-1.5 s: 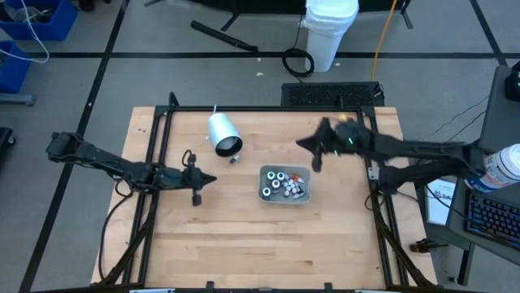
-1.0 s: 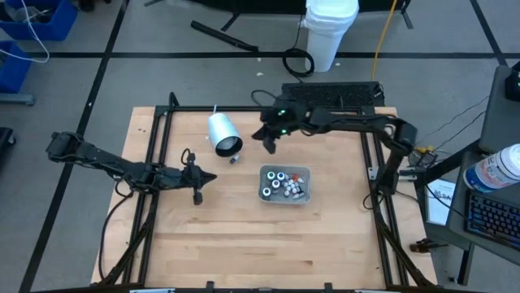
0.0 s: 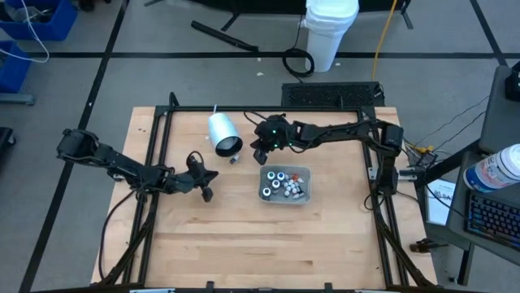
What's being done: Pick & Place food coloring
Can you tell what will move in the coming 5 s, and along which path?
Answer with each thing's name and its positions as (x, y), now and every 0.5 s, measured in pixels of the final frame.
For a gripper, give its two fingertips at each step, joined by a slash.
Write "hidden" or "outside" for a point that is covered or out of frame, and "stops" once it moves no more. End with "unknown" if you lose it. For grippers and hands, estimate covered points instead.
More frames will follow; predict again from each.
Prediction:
gray plastic container of bottles: (284, 184) (284, 184) (284, 184) (284, 184) (284, 184) (284, 184) (289, 182) (292, 181) (294, 180) stops
robot's left gripper: (219, 173)/(220, 173) (219, 171)/(219, 172) (219, 171)/(219, 172) (219, 171)/(220, 172) (227, 184)/(228, 186) (251, 190)/(252, 192) (267, 192)/(267, 194) (269, 178)/(269, 180) (271, 173)/(271, 175) (253, 172)/(253, 174) (211, 170)/(212, 172)
robot's right gripper: (250, 144)/(250, 144) (245, 152)/(245, 152) (241, 173)/(241, 173) (236, 178)/(236, 178) (240, 172)/(240, 172) (267, 182)/(267, 182) (284, 188)/(284, 188) (284, 193)/(284, 193) (285, 194)/(285, 194) (267, 187)/(267, 187) (232, 178)/(232, 178)

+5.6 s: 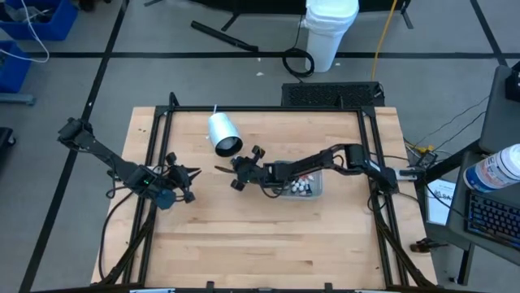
small food coloring bottle: (234, 160) (234, 160) (234, 160) (231, 163) (229, 167) (227, 168) (227, 168) (227, 168) (228, 169) (228, 172) (228, 181)
robot's left gripper: (202, 169)/(203, 171) (202, 169)/(203, 171) (203, 170)/(204, 172) (203, 170)/(204, 172) (203, 179)/(204, 181) (203, 179)/(204, 181) (209, 182)/(210, 184) (214, 170)/(215, 171) (221, 168)/(222, 169) (227, 169)/(228, 171) (229, 182)/(230, 184)
robot's right gripper: (237, 160)/(237, 160) (241, 148)/(241, 148) (238, 152)/(238, 152) (232, 171)/(232, 171) (230, 190)/(230, 190) (233, 166)/(233, 166) (234, 162)/(234, 162) (234, 162)/(234, 162) (235, 164)/(235, 164) (232, 168)/(232, 168) (231, 184)/(231, 184)

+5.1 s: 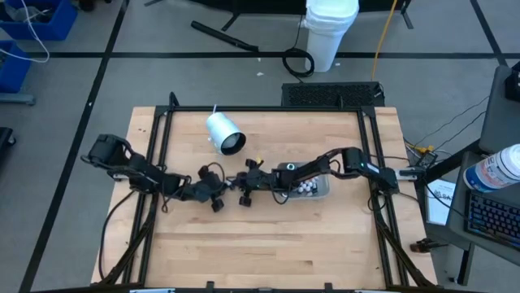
small food coloring bottle: (228, 183) hidden hidden (201, 230) (201, 230) hidden (213, 227) (213, 226) stops
robot's left gripper: (229, 186)/(230, 188) (232, 213)/(232, 215) (228, 210)/(229, 212) (198, 212)/(198, 215) (184, 230)/(185, 232) (198, 233)/(198, 235) (209, 230)/(209, 233) (210, 228)/(210, 231) (216, 220)/(215, 222) (208, 217)/(208, 219) (205, 223)/(205, 225)
robot's right gripper: (231, 188)/(231, 188) (231, 211)/(231, 211) (234, 207)/(234, 207) (236, 206)/(236, 206) (234, 209)/(234, 209) (240, 213)/(240, 213) (242, 212)/(242, 212) (233, 210)/(232, 207) (234, 222)/(233, 211) (232, 228)/(229, 218) (229, 225)/(227, 215)

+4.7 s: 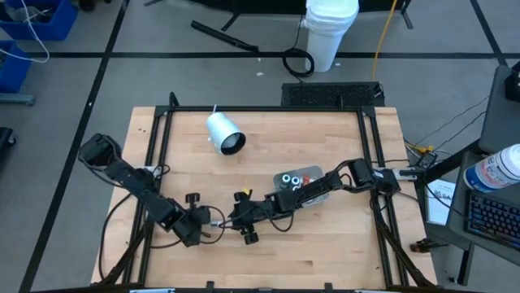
small food coloring bottle: (216, 224) (216, 225) (216, 225) (216, 225) (217, 225) (217, 225) (224, 221) (251, 204) hidden hidden (291, 201)
robot's right gripper: (230, 227)/(228, 217) (226, 228)/(224, 217) (224, 226)/(223, 215) (224, 227)/(222, 217) (223, 229)/(222, 218) (222, 223)/(222, 220) (226, 220)/(225, 217) (261, 202)/(260, 199) (312, 178)/(312, 175) (317, 179)/(317, 177) (322, 178)/(322, 175)

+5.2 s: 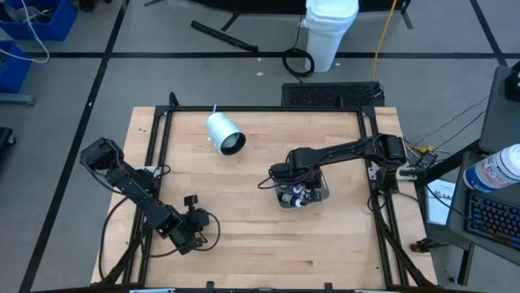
small food coloring bottle: (291, 200) (290, 203) (291, 204) (291, 204) (291, 204) (291, 204) (286, 204) (282, 204) stops
gray plastic container of bottles: (301, 187) (301, 187) (301, 187) (301, 187) (301, 187) (301, 187) (296, 188) (293, 189) stops
robot's left gripper: (208, 219)/(209, 221) (209, 219)/(209, 221) (209, 219)/(209, 221) (209, 218)/(209, 221) (209, 218)/(210, 220) (209, 218)/(210, 220) (209, 218)/(210, 220) (209, 218)/(210, 220) (210, 217)/(210, 219) (214, 215)/(214, 217) (225, 211)/(225, 213)
robot's right gripper: (318, 181)/(318, 178) (323, 184)/(322, 177) (320, 175)/(319, 165) (312, 176)/(313, 172) (340, 173)/(340, 172) (338, 182)/(338, 182) (324, 185)/(324, 185) (317, 198)/(317, 198) (325, 198)/(325, 198) (329, 201)/(329, 201) (320, 208)/(320, 208)

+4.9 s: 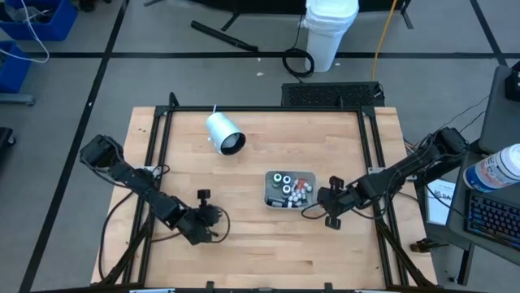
robot's left gripper: (223, 213)/(223, 215) (230, 204)/(230, 206) (238, 204)/(237, 207) (230, 163)/(230, 163) (204, 157)/(204, 157) (192, 159)/(192, 159) (200, 168)/(200, 168) (204, 169)/(204, 169) stops
robot's right gripper: (320, 207)/(320, 207) (322, 214)/(322, 214) (316, 207)/(316, 207) (334, 156)/(334, 156) (334, 162)/(334, 162) (344, 159)/(344, 159) (328, 168)/(328, 168) stops

